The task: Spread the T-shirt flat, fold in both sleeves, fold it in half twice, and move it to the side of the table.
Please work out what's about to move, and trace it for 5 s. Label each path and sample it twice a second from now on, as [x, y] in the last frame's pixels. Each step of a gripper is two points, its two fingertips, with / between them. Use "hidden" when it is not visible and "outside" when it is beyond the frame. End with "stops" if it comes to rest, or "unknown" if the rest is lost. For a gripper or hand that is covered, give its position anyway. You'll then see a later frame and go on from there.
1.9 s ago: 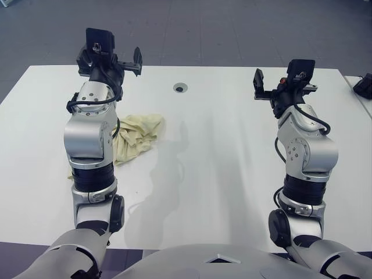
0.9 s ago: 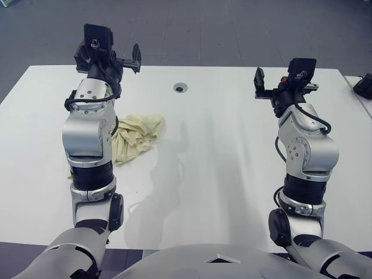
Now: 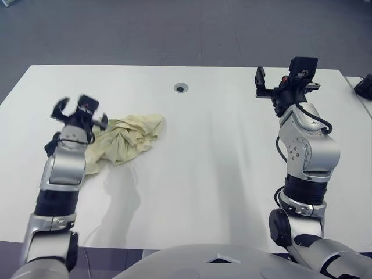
pale yellow T-shirt: [115, 144] [148, 155] [175, 163] [175, 163] [175, 163] [175, 163] [175, 163] [175, 163] [175, 163] [176, 161] [194, 101]
left gripper: [105, 115]/[67, 98] [146, 120]/[108, 104] [173, 118]/[135, 103] [164, 108]/[124, 94] [166, 110]/[125, 96] [166, 112]/[127, 95] [177, 129]/[176, 101] [167, 143]/[171, 117] [172, 146]/[174, 131] [174, 142]/[174, 139] [169, 67]/[170, 64]
right gripper: [259, 66]/[307, 66] [237, 112]/[269, 97] [217, 158]/[233, 130] [213, 169]/[221, 142] [213, 164]/[216, 148] [219, 159]/[219, 154] [222, 151]/[223, 146] [220, 152]/[220, 148] [220, 152]/[220, 148] [219, 152]/[219, 147] [238, 76]/[241, 70]

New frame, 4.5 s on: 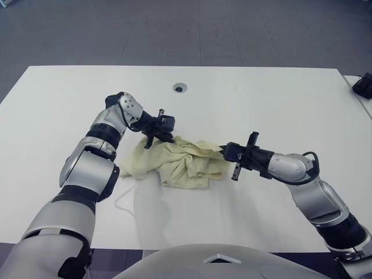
pale yellow T-shirt: [176, 161] [194, 101] [204, 73] [202, 91] [200, 110] [199, 133] [198, 161] [197, 177] [197, 177] [187, 172] [181, 168]
left gripper: [174, 142]/[174, 139] [169, 67]/[170, 64] [165, 39]/[165, 37] [161, 83]/[161, 80] [157, 126]/[157, 124] [153, 139]/[152, 132] [150, 133]/[148, 118] [159, 142]/[159, 117] [173, 162]/[178, 131] [157, 156]/[162, 126] [157, 156]/[161, 125]
right gripper: [219, 152]/[219, 147] [238, 76]/[241, 70] [248, 46]/[252, 41] [245, 87]/[248, 81] [241, 128]/[244, 122] [241, 133]/[246, 125] [243, 114]/[252, 104] [235, 106]/[249, 93] [221, 113]/[241, 97] [234, 114]/[256, 94] [242, 116]/[264, 96]

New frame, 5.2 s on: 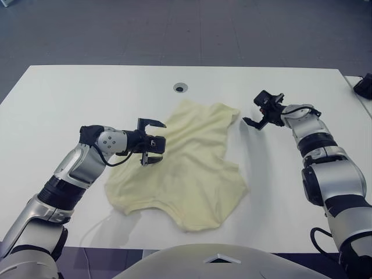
pale yellow T-shirt: [180, 168] [180, 168] [180, 168] [179, 167] [179, 165] [180, 165] [181, 166] [181, 166] [183, 166] [191, 167] [191, 167]
left gripper: [163, 158]/[166, 127] [164, 158]/[168, 127] [163, 161]/[166, 131] [160, 162]/[164, 131] [154, 162]/[159, 131] [156, 163]/[160, 133] [160, 165]/[163, 134] [161, 166]/[164, 135] [163, 166]/[167, 135] [183, 145]/[176, 112] [163, 117]/[144, 88]
right gripper: [243, 118]/[263, 98] [232, 124]/[251, 104] [223, 128]/[242, 107] [221, 129]/[240, 109] [229, 130]/[246, 108] [233, 125]/[252, 105] [236, 119]/[258, 100] [238, 106]/[261, 87] [233, 116]/[253, 98] [235, 91]/[261, 71] [243, 164]/[251, 133]

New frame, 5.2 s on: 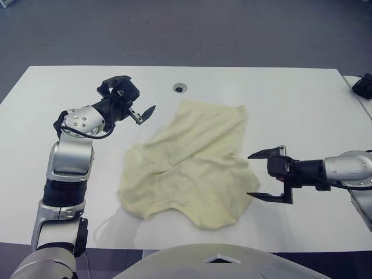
pale yellow T-shirt: [191, 167] [191, 167] [208, 177] [211, 179] [211, 179] [211, 179] [208, 176] [192, 169] stops
left gripper: [155, 106]/[131, 78] [158, 107]/[134, 80] [156, 109]/[132, 83] [142, 152]/[121, 134] [140, 170]/[126, 162] [145, 164]/[139, 162] [139, 157]/[138, 156] [125, 143]/[124, 143] [137, 141]/[136, 141] [131, 129]/[123, 130] [118, 113]/[101, 116]
right gripper: [246, 194]/[248, 158] [248, 189]/[249, 157] [280, 208]/[273, 173] [270, 171]/[282, 141] [258, 142]/[282, 116] [255, 138]/[279, 112] [254, 135]/[279, 110] [255, 133]/[280, 109] [253, 138]/[281, 117] [252, 158]/[276, 141] [250, 182]/[268, 169]

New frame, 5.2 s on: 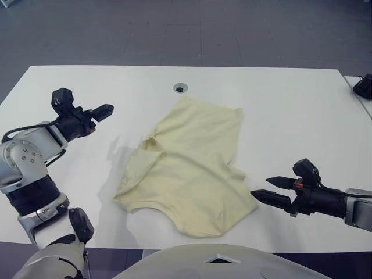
pale yellow T-shirt: [192, 169] [192, 169] [192, 168] [191, 168] [191, 168] [191, 167] [192, 167] [189, 166] [185, 163] stops
left gripper: [113, 107]/[93, 111] [120, 115]/[100, 119] [130, 134]/[113, 134] [141, 159]/[130, 154] [140, 155]/[135, 153] [147, 159]/[145, 159] [151, 153]/[146, 151] [140, 127]/[126, 123] [146, 126]/[127, 122] stops
right gripper: [250, 192]/[266, 180] [242, 205]/[257, 195] [241, 208]/[251, 202] [244, 205]/[249, 202] [244, 202]/[249, 201] [244, 201]/[248, 199] [242, 197]/[247, 196] [227, 184]/[232, 183] [199, 177]/[204, 175] [192, 170]/[198, 167] [194, 167]/[205, 161]

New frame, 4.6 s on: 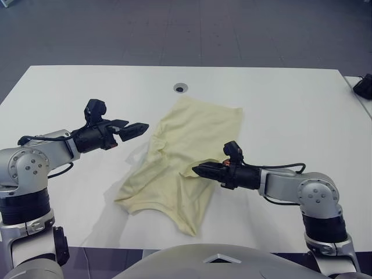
pale yellow T-shirt: [185, 163] [185, 163] [185, 163] [185, 163] [193, 157] [205, 150] [205, 150] [205, 151] [204, 151] [204, 150] [202, 148]
left gripper: [149, 126]/[129, 121] [147, 127]/[126, 123] [144, 127]/[123, 124] [140, 125]/[119, 124] [143, 123]/[120, 119] [150, 132]/[132, 134] [160, 154]/[156, 180] [169, 175]/[167, 200] [176, 189]/[173, 203] [174, 195]/[173, 197] [169, 191]/[167, 192]
right gripper: [192, 169]/[198, 166] [195, 167]/[207, 160] [197, 168]/[212, 155] [195, 183]/[204, 150] [211, 179]/[218, 148] [237, 161]/[243, 146] [249, 161]/[248, 184] [247, 167]/[248, 200] [241, 175]/[242, 203] [240, 185]/[243, 200] [235, 191]/[239, 196]

